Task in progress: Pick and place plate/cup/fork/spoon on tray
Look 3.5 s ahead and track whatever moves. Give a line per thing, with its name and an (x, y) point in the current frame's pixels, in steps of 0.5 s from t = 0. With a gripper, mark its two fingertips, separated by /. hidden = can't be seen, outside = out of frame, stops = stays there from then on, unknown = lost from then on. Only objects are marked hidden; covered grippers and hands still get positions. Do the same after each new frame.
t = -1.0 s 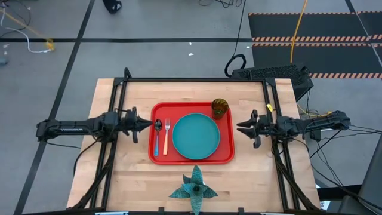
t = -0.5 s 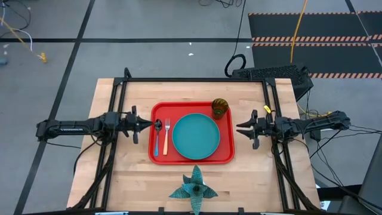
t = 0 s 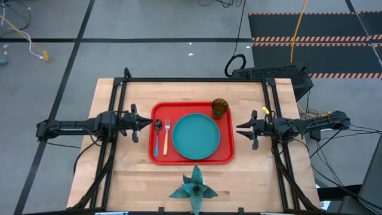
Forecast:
robot's right gripper: (236, 131)/(236, 128) (238, 123)/(239, 119) stops

